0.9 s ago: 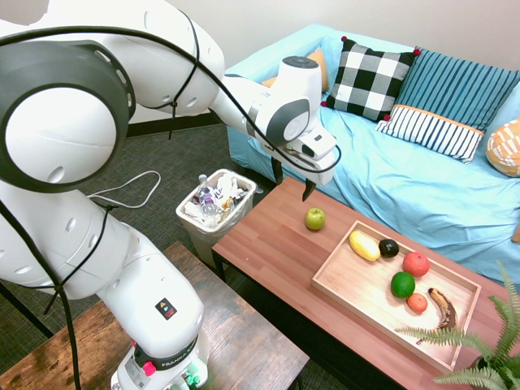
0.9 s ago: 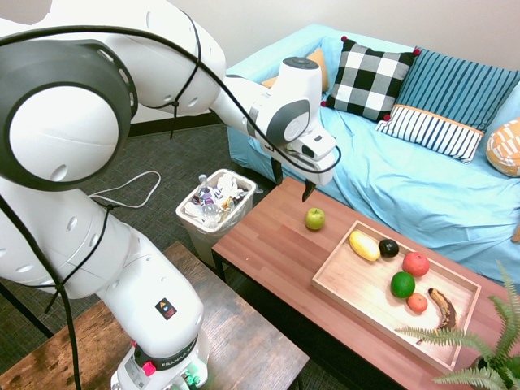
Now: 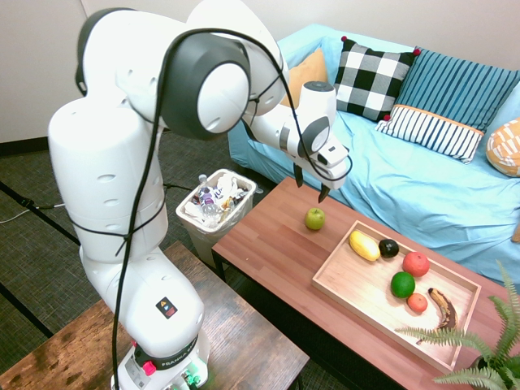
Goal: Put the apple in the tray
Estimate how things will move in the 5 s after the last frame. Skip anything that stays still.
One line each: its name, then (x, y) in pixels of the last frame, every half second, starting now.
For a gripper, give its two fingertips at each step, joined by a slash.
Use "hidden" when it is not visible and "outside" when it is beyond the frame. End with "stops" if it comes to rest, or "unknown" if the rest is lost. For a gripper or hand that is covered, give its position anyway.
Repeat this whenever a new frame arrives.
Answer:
green apple: (314, 219) (314, 219) (314, 219) (314, 219) (315, 219) (343, 221) (375, 222) (393, 248) (384, 263) (373, 270) (370, 273)
gripper: (321, 199)/(302, 185) (326, 204)/(310, 191) (327, 217)/(312, 204) (323, 226)/(308, 213) (323, 227)/(308, 214) (332, 217)/(319, 206) (382, 228)/(366, 214) (400, 259)/(383, 243) (391, 273)/(375, 257) (378, 279)/(362, 264) (375, 284)/(359, 269)

